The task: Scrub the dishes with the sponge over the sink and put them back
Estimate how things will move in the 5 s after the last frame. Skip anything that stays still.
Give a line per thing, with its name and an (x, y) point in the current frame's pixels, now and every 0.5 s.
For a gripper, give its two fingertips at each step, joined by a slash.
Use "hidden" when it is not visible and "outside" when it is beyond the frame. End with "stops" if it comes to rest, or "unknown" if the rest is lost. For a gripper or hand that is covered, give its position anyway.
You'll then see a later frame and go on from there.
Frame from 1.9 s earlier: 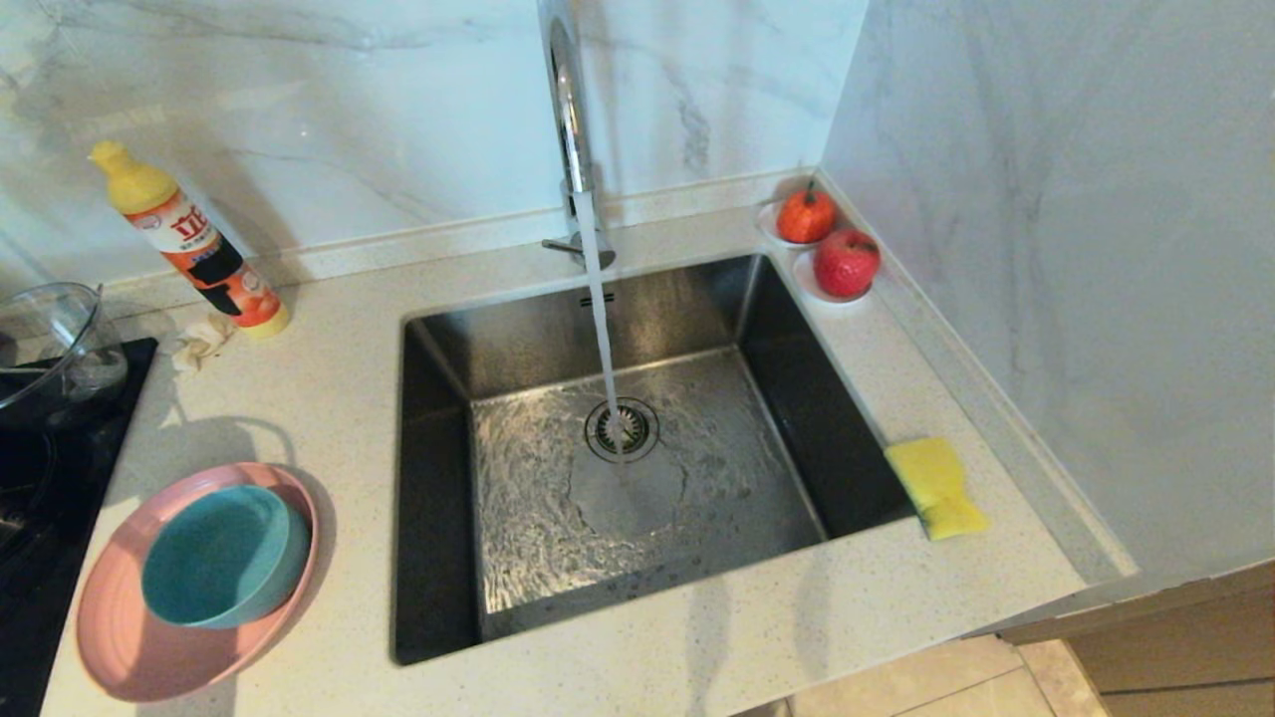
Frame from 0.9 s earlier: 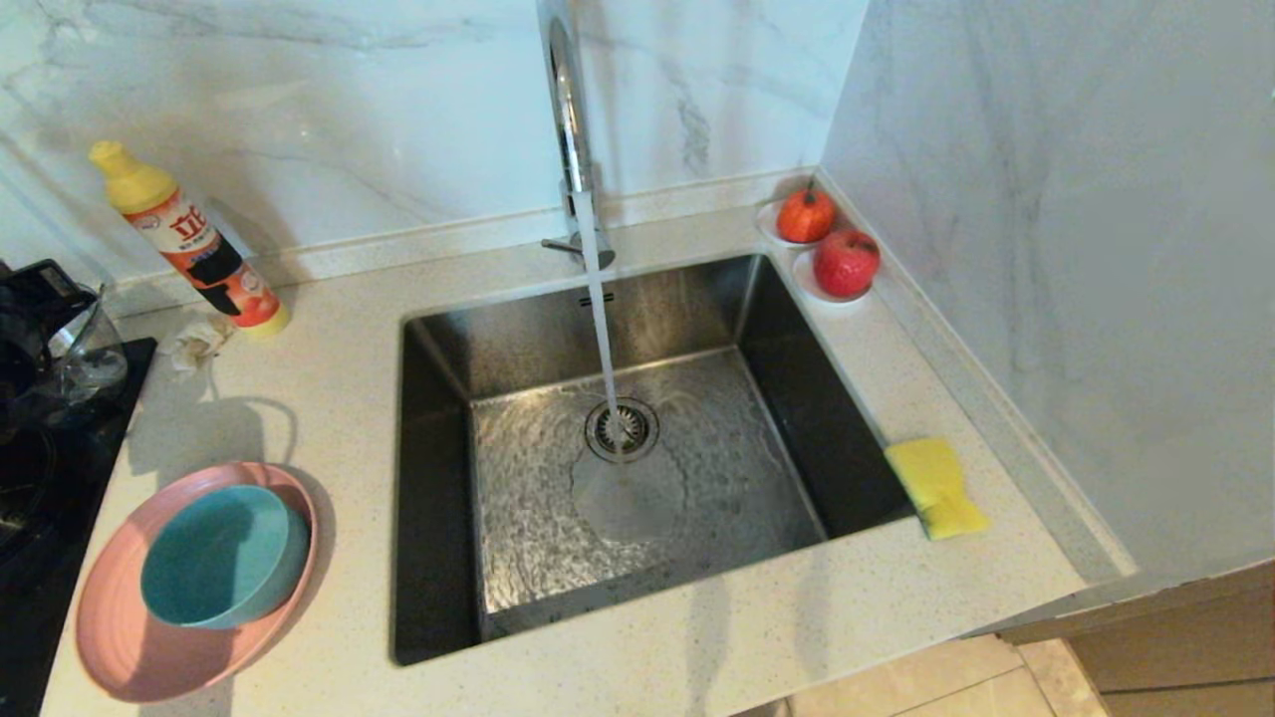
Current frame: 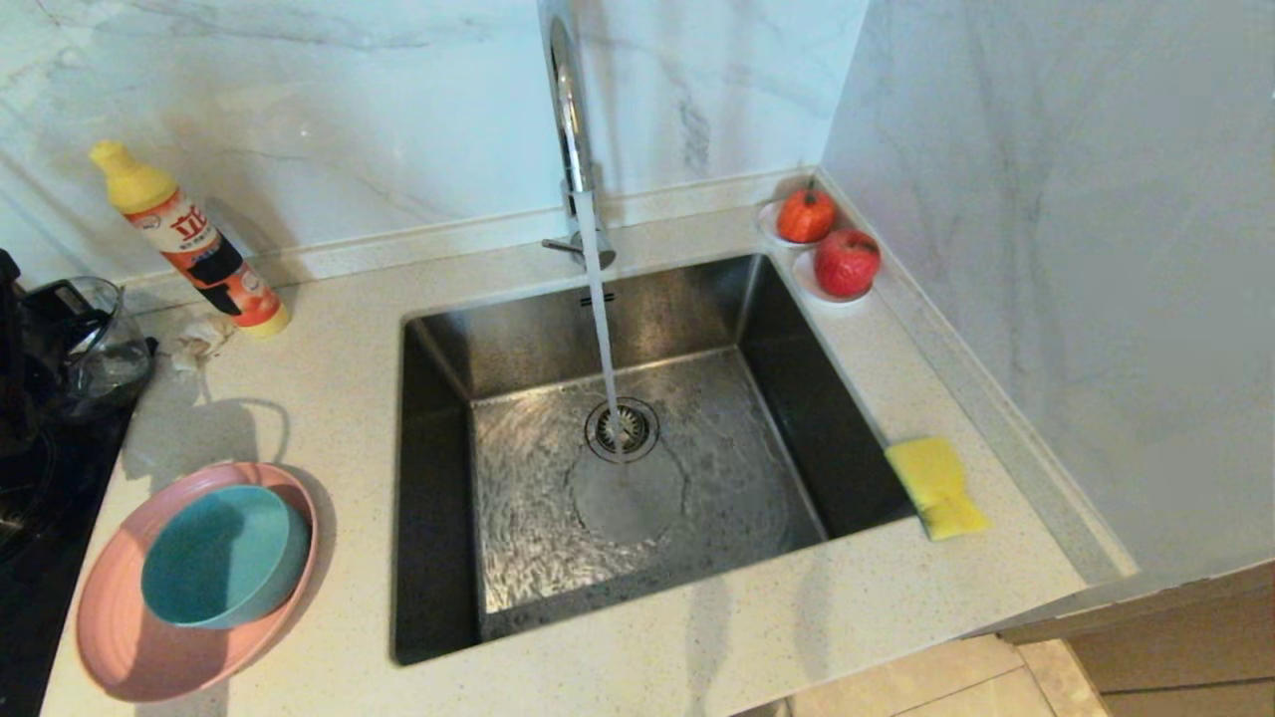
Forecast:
robot's left gripper: (18, 302)/(31, 297) outside/(42, 260) outside outside outside outside outside outside outside outside outside

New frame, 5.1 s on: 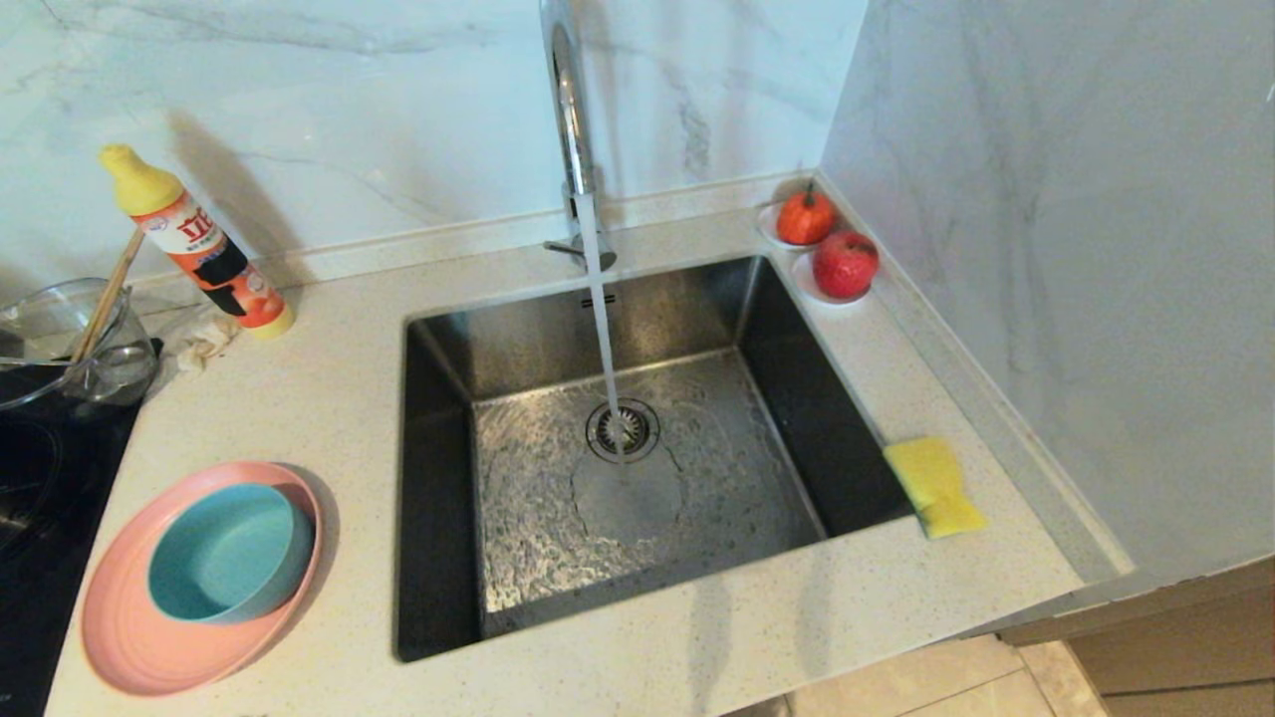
robot's right gripper: outside outside outside outside outside outside outside outside outside (1127, 457)/(1129, 457) (1015, 477)/(1026, 475)

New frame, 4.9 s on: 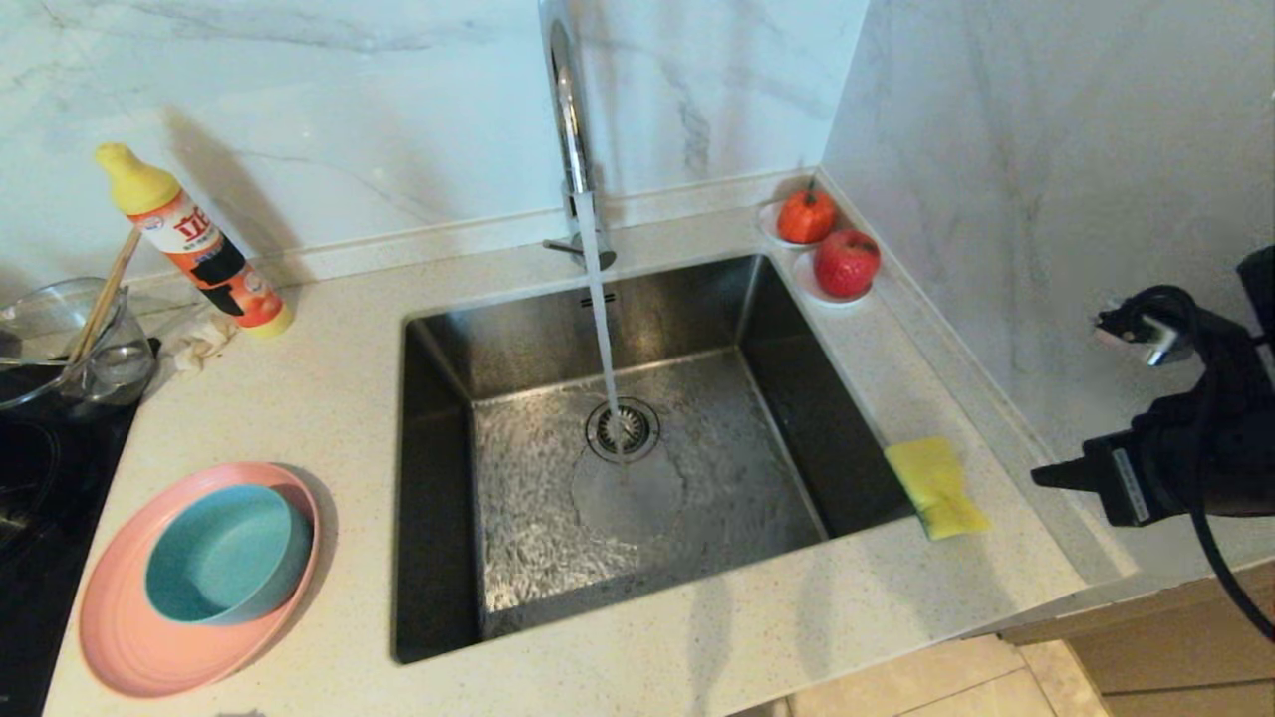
yellow sponge: (934, 488) (934, 488) (934, 488) (934, 488) (934, 488) (934, 488) (935, 488) (939, 484) (941, 468) (917, 464) (885, 475)
robot's right gripper: (1038, 470)/(1040, 469) (967, 488)/(1018, 481) (932, 508)/(1007, 497) (911, 520)/(992, 507) (900, 516)/(983, 503) (897, 507)/(980, 492) (917, 507)/(970, 496) (941, 503)/(943, 502) (952, 481)/(954, 481) (928, 474)/(930, 473) (894, 492)/(896, 490)

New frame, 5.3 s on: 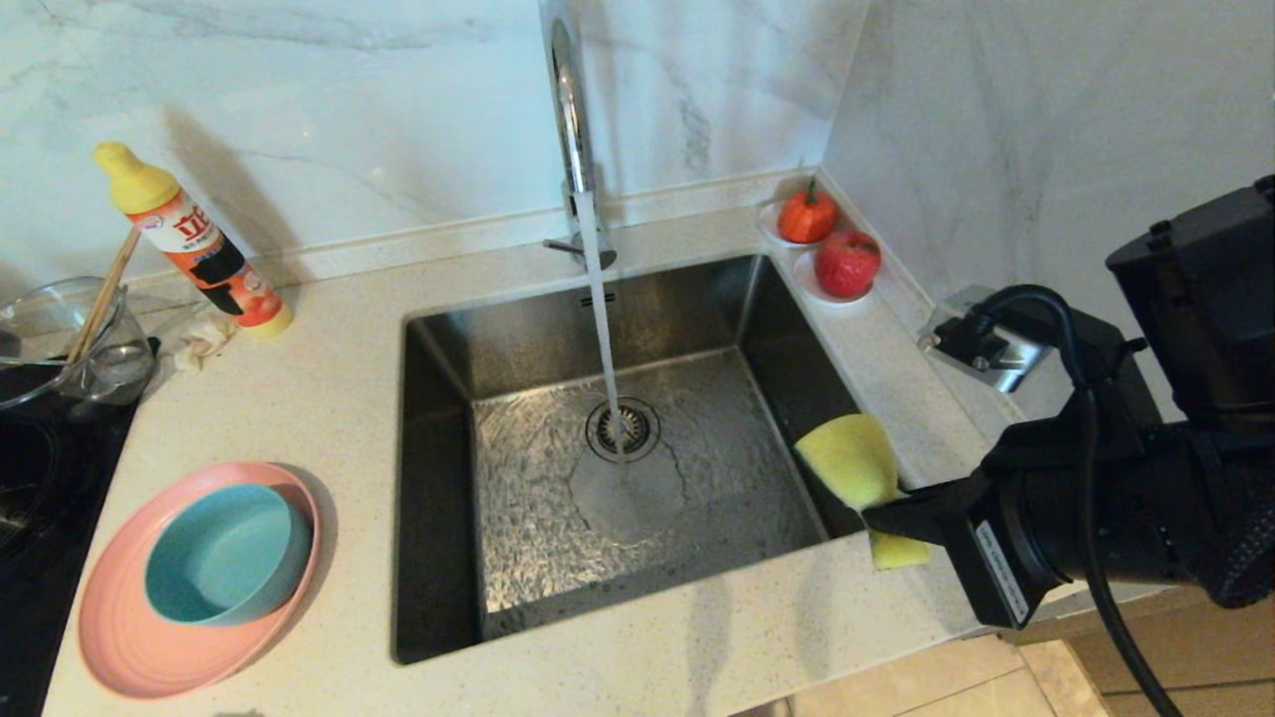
yellow sponge: (863, 488) (815, 506) (801, 514) (800, 519) (800, 518) (796, 518) (785, 518) stops
robot's left gripper: outside outside outside outside outside outside outside/(28, 451) outside/(115, 480) (17, 578)/(155, 547) (10, 615)/(156, 576) (34, 636)/(176, 590)
robot's right gripper: (866, 511)/(868, 509) (817, 531)/(819, 529) (800, 539)/(802, 537) (804, 548)/(807, 547) (801, 541)/(804, 540) (797, 543)/(800, 541) (785, 541)/(787, 539) stops

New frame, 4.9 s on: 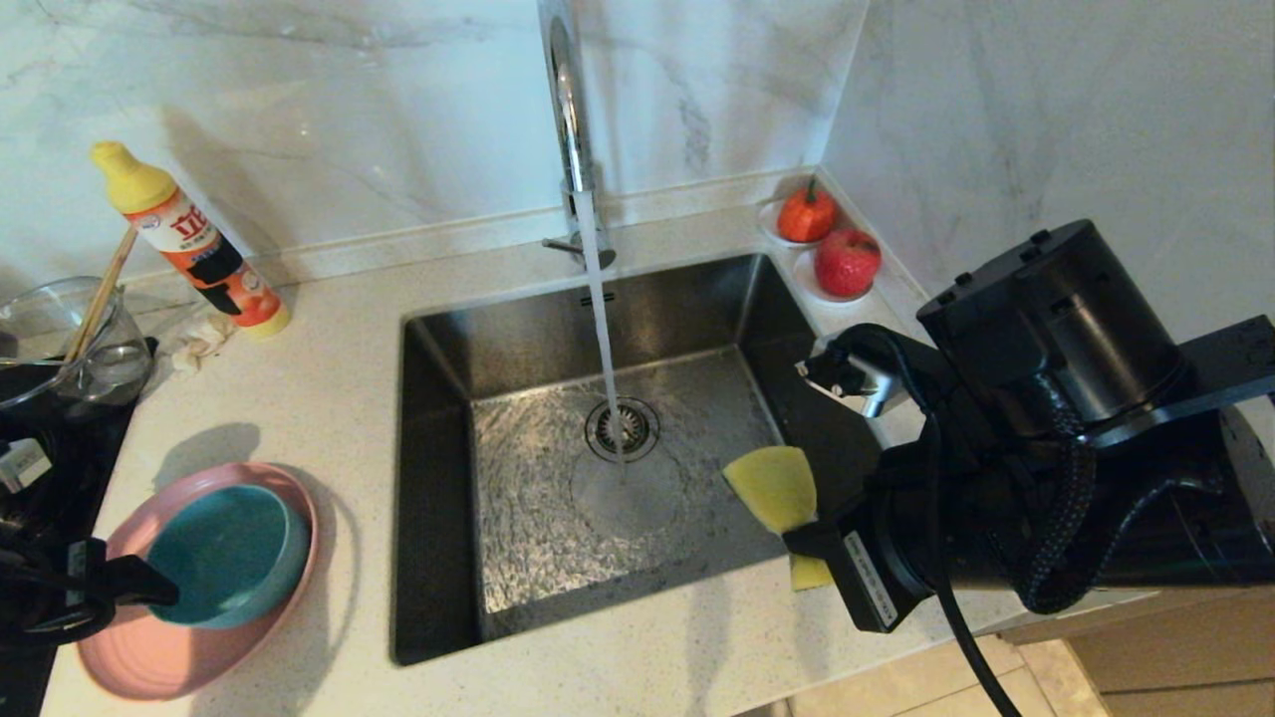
yellow sponge: (785, 514) (786, 515) (786, 515) (787, 515) (789, 514) (790, 515) (793, 521) (800, 521) (810, 506) (820, 491) (818, 487)
blue bowl: (227, 556) (226, 556) (224, 557) (223, 558) (223, 558) (217, 571) (191, 561) (198, 508) (309, 461) (420, 414) (510, 398)
robot's left gripper: (30, 632)/(173, 589) (59, 653)/(195, 597) (77, 659)/(208, 601) (98, 644)/(222, 589) (119, 638)/(212, 596) (164, 613)/(167, 612) (151, 591)/(154, 590) (86, 533)/(90, 531) (160, 448)/(163, 446) (359, 420)/(361, 419) (480, 432)/(482, 431)
robot's right gripper: (785, 538)/(787, 536) (786, 537)/(788, 536) (787, 537)/(789, 536) (787, 538)/(790, 537) (789, 538)/(791, 536) (790, 539)/(792, 537) (794, 540)/(796, 538) (805, 550)/(807, 548) (834, 515)/(836, 514) (833, 491)/(835, 490) (813, 509)/(815, 509)

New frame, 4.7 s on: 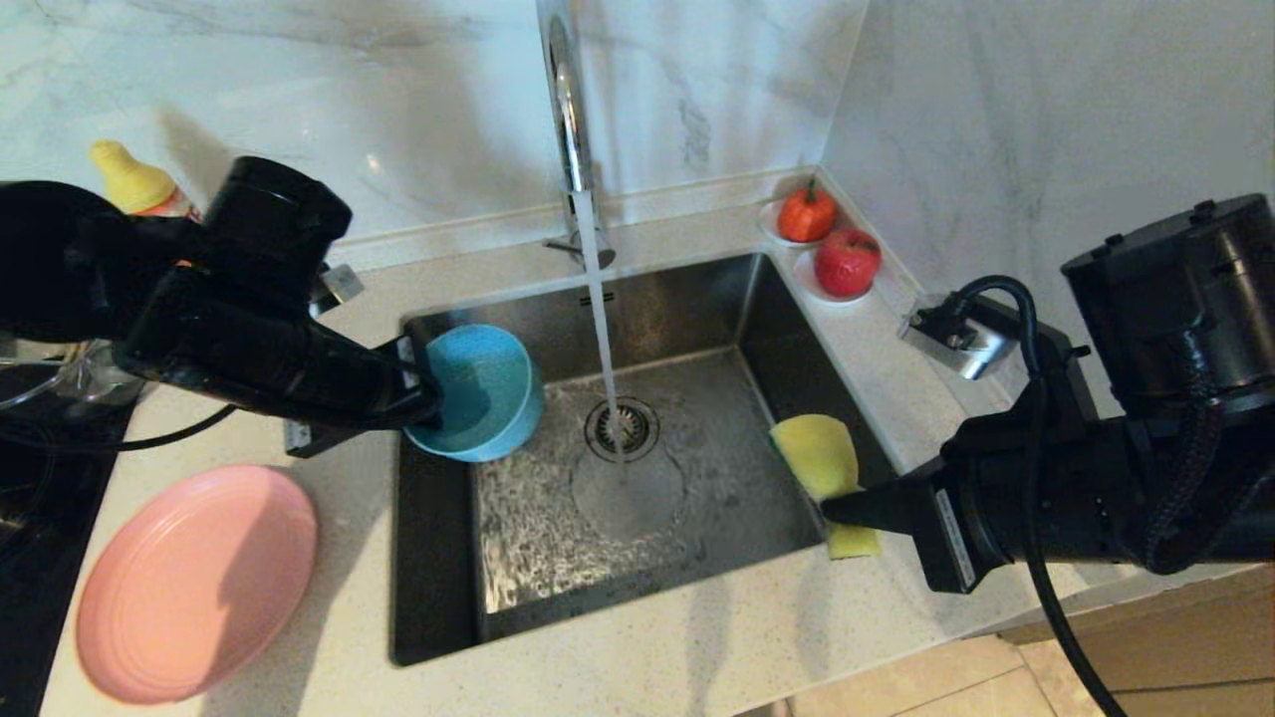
yellow sponge: (825, 484) (812, 489) (801, 487) (797, 487) (798, 488) (807, 497) (815, 513) (829, 553) (829, 582) (821, 614) (817, 635)
blue bowl: (472, 392) (544, 402) (574, 396) (587, 393) (592, 398) (593, 402) (562, 432) (508, 424) (464, 363) (453, 286) (429, 224)
robot's left gripper: (432, 423)/(434, 422) (512, 433)/(514, 432) (542, 427)/(544, 426) (558, 413)/(559, 412) (558, 429)/(560, 428) (554, 432)/(555, 430) (537, 445)/(539, 444) (457, 462)/(460, 461) (411, 370)/(414, 369) (409, 276)/(412, 275) (386, 217)/(389, 216)
robot's right gripper: (826, 505)/(828, 503) (810, 511)/(812, 510) (800, 502)/(803, 501) (798, 511)/(800, 509) (800, 508)/(802, 507) (807, 515)/(809, 514) (816, 530)/(818, 529) (827, 582)/(829, 581) (829, 610)/(831, 608) (819, 629)/(821, 627) (817, 673)/(819, 670)

